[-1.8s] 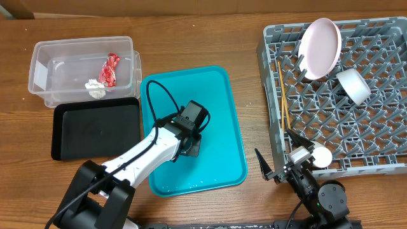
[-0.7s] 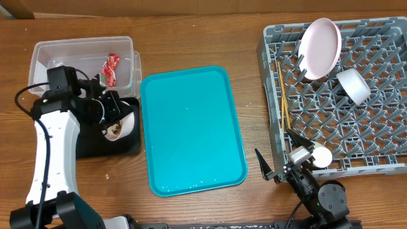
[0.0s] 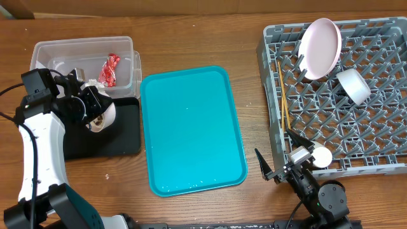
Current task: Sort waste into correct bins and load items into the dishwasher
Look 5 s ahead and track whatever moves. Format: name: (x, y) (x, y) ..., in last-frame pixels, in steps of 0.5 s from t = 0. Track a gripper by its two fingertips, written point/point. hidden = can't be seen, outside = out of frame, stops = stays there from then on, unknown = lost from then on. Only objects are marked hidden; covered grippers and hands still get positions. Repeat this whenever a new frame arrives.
small pink bowl: (102, 114) (116, 118) (95, 112) (102, 118) (100, 116) (130, 110) (212, 91) (273, 63) (288, 51) (294, 57) (294, 61)
robot's left gripper: (111, 100)/(111, 100) (123, 108)/(123, 108) (99, 107)/(99, 107) (104, 114)/(104, 114) (101, 112)/(101, 112) (125, 112)/(125, 111) (233, 85)/(234, 85) (281, 74)/(281, 74) (297, 52)/(298, 52) (305, 49)/(305, 49) (307, 52)/(307, 52)

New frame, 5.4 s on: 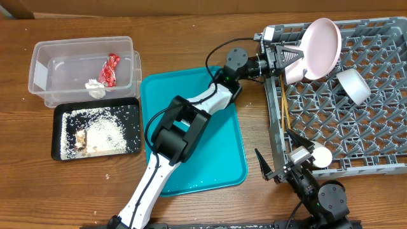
small pink bowl: (293, 64) (285, 63) stops
robot's left gripper: (299, 58)/(303, 52) (264, 55)/(275, 40) (205, 65)/(237, 61) (142, 92)/(182, 95) (135, 99)/(175, 103) (137, 93)/(178, 96) (137, 93)/(178, 96) (138, 98)/(178, 102) (139, 58)/(180, 69) (103, 120)/(144, 123) (122, 134)/(157, 138)

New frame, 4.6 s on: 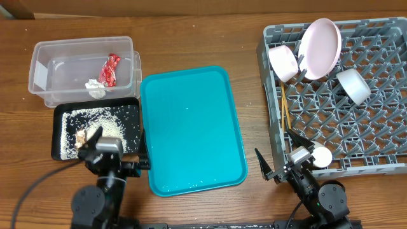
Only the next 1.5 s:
robot's left gripper: (104, 127)/(144, 130) (125, 134)/(159, 138) stops

